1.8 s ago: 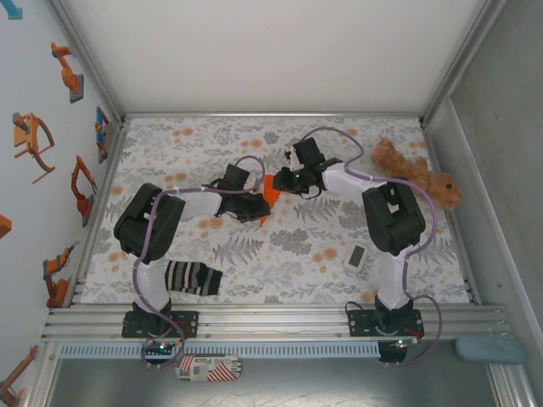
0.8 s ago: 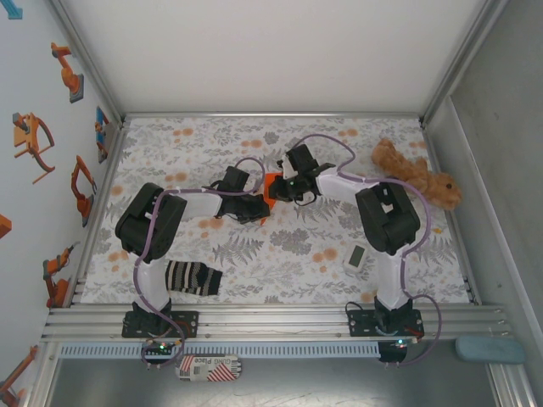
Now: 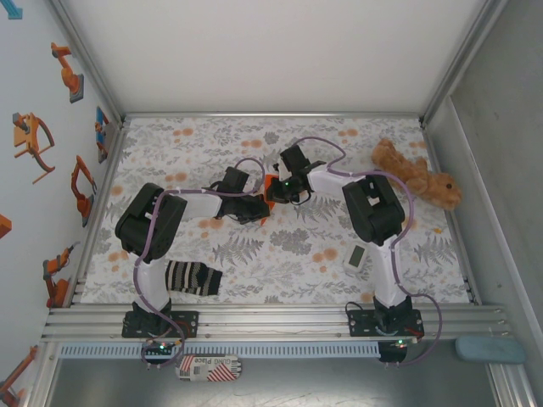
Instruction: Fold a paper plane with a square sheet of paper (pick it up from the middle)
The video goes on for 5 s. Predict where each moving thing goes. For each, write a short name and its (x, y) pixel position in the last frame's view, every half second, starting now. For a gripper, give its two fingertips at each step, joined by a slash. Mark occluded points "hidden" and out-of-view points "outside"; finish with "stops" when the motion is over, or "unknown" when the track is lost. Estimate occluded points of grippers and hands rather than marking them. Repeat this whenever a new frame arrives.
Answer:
orange paper plane: (271, 193) (271, 193) (271, 193) (271, 193) (271, 194) (273, 198) (277, 203) stops
robot's left gripper: (270, 216)/(271, 216) (270, 214)/(271, 214) (269, 217)/(270, 216) (268, 220)/(269, 219) (265, 229)/(266, 229) (264, 222)/(265, 221) (271, 217)/(271, 217) (270, 217)/(270, 217) (270, 218)/(270, 218) (270, 218)/(270, 218) (276, 208)/(277, 208)
robot's right gripper: (267, 199)/(269, 200) (268, 199)/(269, 200) (268, 200)/(269, 200) (268, 200)/(269, 200) (268, 200)/(269, 200) (273, 207)/(273, 207) (273, 207)/(273, 207) (278, 199)/(278, 200) (280, 192)/(281, 192) (280, 197)/(280, 197) (281, 197)/(281, 197)

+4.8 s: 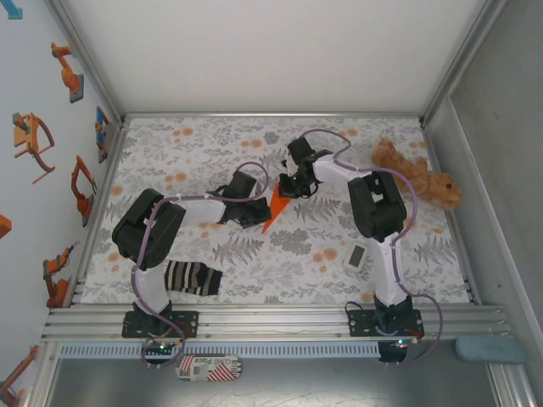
robot's left gripper: (271, 218)/(271, 217) (278, 205)/(278, 205) (276, 204)/(276, 204) (276, 204)/(276, 204) (275, 205)/(275, 205) (275, 205)/(275, 205) (274, 205)/(274, 205) (274, 206)/(274, 206) (284, 204)/(284, 204) (283, 208)/(283, 208) (262, 224)/(265, 224)
robot's right gripper: (281, 197)/(281, 197) (281, 197)/(281, 197) (285, 189)/(285, 189) (285, 198)/(285, 198) (285, 197)/(286, 197) (299, 184)/(299, 184) (297, 179)/(297, 179) (285, 196)/(285, 196) stops

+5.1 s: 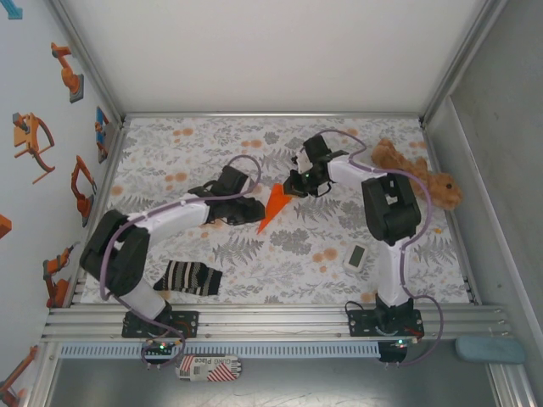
orange paper plane: (276, 203) (276, 203) (276, 203) (274, 203) (267, 200) (241, 197) (248, 215) (254, 213) (254, 213) (255, 211) (259, 206)
robot's left gripper: (256, 216)/(263, 215) (202, 202)/(229, 195) (190, 209)/(217, 200) (192, 211)/(219, 202) (187, 211)/(212, 200) (187, 213)/(208, 197) (206, 218)/(223, 205) (233, 218)/(243, 211) (240, 214)/(244, 212) (243, 211)/(243, 211) (247, 206)/(247, 206)
robot's right gripper: (283, 193)/(285, 194) (275, 187)/(291, 191) (275, 199)/(288, 205) (281, 201)/(285, 202) (277, 192)/(277, 192) (247, 190)/(247, 190) (260, 207)/(260, 207) (262, 206)/(263, 206) (263, 206)/(263, 206) (267, 206)/(267, 206) (273, 202)/(273, 202)

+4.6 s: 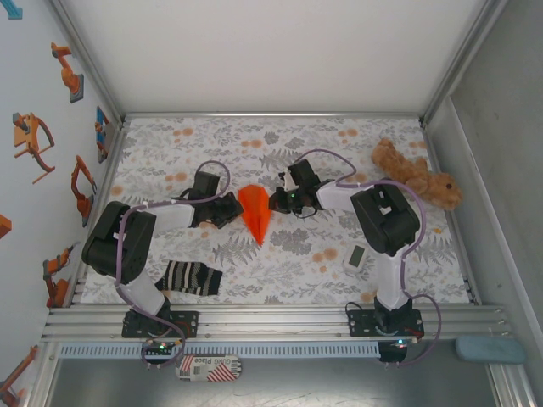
orange paper plane: (255, 210) (260, 205) (261, 207) (260, 208) (260, 208) (260, 210) (261, 210) (265, 202) (278, 177) stops
robot's left gripper: (243, 212)/(243, 212) (247, 204)/(247, 204) (249, 210)/(249, 209) (250, 209)/(250, 209) (250, 209)/(250, 209) (251, 209)/(251, 209) (251, 208)/(251, 208) (244, 204)/(248, 201) (197, 206)/(217, 194) (183, 212)/(208, 199) (182, 213)/(208, 200)
robot's right gripper: (268, 207)/(268, 207) (274, 201)/(274, 201) (278, 204)/(280, 204) (264, 207)/(274, 207) (255, 217)/(267, 215) (255, 221)/(266, 219) (259, 218)/(265, 216) (266, 218)/(266, 218) (281, 181)/(282, 181) (283, 188)/(286, 188) (282, 187)/(287, 187)

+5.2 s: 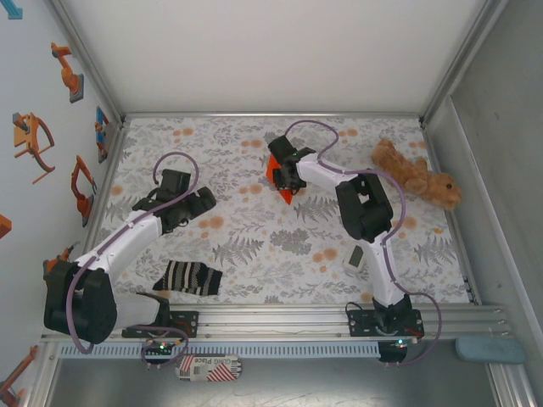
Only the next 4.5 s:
robot's left gripper: (182, 212)/(208, 200) (181, 214)/(207, 201) (181, 214)/(207, 202) (181, 214)/(207, 201) (179, 209)/(205, 196) (148, 190)/(178, 177) (128, 207)/(159, 197) (143, 199)/(172, 194) (147, 195)/(175, 191) (149, 191)/(178, 188)
robot's right gripper: (283, 185)/(289, 185) (283, 184)/(291, 184) (282, 184)/(291, 184) (282, 183)/(290, 183) (282, 172)/(293, 172) (323, 154)/(352, 158) (381, 192)/(410, 201) (372, 193)/(401, 198) stops

